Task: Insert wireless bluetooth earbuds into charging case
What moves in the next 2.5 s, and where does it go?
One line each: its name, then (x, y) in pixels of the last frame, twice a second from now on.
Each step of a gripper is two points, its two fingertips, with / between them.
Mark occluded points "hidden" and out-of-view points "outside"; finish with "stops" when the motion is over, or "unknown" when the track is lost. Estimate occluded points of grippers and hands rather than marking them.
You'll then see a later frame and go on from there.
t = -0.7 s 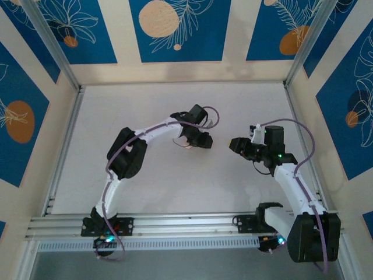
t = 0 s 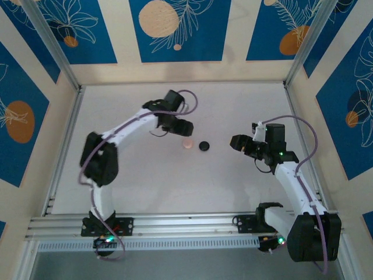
robot's left gripper: (175, 128)/(189, 132) (116, 131)/(138, 132) (110, 141)/(131, 143) (102, 131)/(123, 130) (107, 132)/(128, 132) (108, 132)/(128, 132)
robot's right gripper: (235, 140)/(246, 144) (247, 130)/(265, 135) (248, 129)/(267, 132) (247, 130)/(265, 132) (247, 129)/(266, 131) (237, 131)/(255, 132)

